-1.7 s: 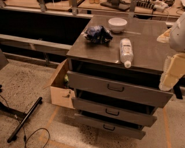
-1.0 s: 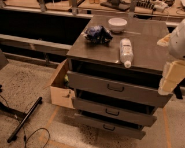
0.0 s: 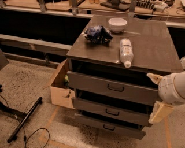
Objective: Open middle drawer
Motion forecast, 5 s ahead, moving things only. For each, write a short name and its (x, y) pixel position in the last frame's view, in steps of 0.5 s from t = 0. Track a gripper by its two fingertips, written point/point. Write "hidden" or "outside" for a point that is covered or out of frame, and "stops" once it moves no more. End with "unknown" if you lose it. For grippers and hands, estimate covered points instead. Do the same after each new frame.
white robot gripper with yellow fingers: (147, 75)/(150, 122) (142, 80)/(144, 125) (138, 85)/(140, 128) (134, 90)/(136, 132) (130, 96)/(132, 135) (127, 101)/(128, 137) (126, 104)/(125, 137) (124, 105)/(124, 135) (123, 107)/(122, 130) (122, 108)/(121, 124) (120, 113)/(120, 119)

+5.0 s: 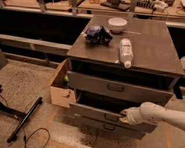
gray drawer with black handle: (112, 111) (112, 112) (112, 113) (112, 113) (112, 113) (112, 113) (112, 113) (112, 113) (111, 116) (109, 120) (108, 124)
white robot gripper with yellow fingers: (120, 113)/(120, 119) (121, 118)/(121, 121) (123, 120)/(122, 122) (124, 119)/(124, 121) (123, 118)/(123, 120) (121, 117)/(121, 119) (119, 115)/(119, 117) (118, 113)/(118, 116) (119, 120)/(119, 123) (121, 131)/(121, 134) (123, 143)/(123, 146)

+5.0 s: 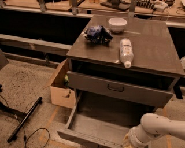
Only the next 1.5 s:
white robot gripper with yellow fingers: (123, 143)/(123, 146) (127, 140)/(127, 143) (131, 137)/(131, 140) (134, 135)/(134, 138)

